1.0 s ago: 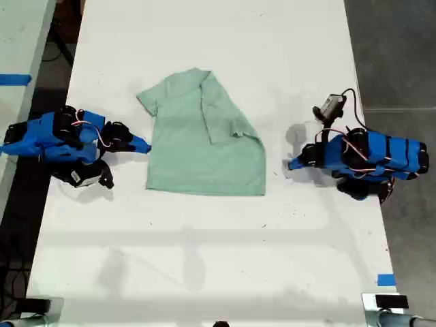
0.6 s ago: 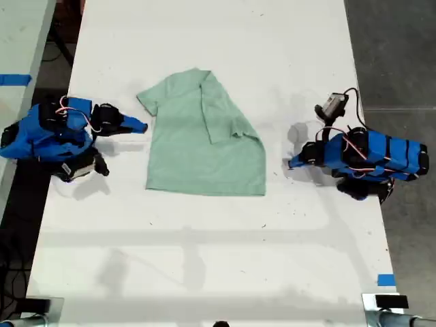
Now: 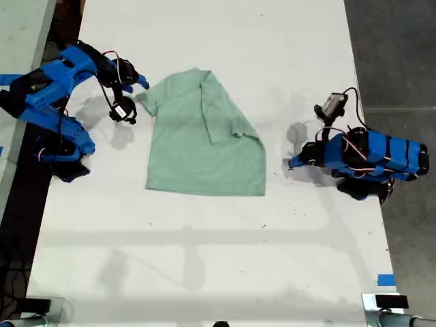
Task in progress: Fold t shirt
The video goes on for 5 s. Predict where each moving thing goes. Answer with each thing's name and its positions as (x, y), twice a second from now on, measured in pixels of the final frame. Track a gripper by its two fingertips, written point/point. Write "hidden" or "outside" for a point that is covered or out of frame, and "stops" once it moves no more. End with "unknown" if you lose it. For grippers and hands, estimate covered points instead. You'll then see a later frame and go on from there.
robot's left gripper: (139, 84)/(148, 82) (145, 90)/(154, 88) (143, 93)/(144, 93) (176, 79)/(177, 79) (194, 98)/(195, 98) (153, 123)/(153, 123) (152, 140)/(152, 140) stops

